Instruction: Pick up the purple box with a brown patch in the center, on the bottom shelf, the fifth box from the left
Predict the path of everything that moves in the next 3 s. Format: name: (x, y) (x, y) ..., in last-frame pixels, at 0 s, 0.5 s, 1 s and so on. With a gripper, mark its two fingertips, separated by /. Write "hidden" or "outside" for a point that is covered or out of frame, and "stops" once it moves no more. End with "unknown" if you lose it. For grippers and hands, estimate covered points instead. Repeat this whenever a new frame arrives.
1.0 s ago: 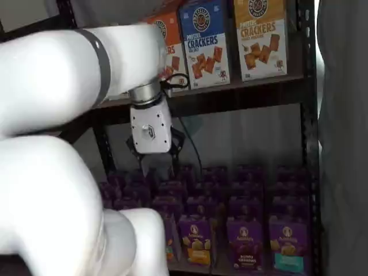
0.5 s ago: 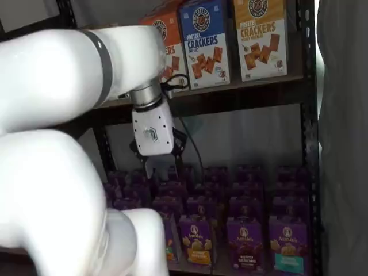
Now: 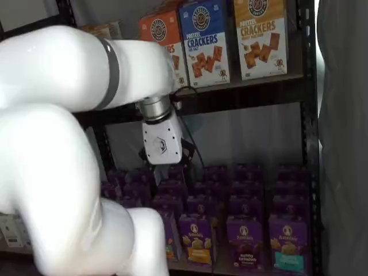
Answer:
gripper: (160, 181)/(187, 179) (168, 194)/(195, 193) (180, 208)/(206, 209) (193, 218)/(218, 218) (202, 226)/(227, 226) (209, 231)/(232, 230) (209, 232)/(231, 233)

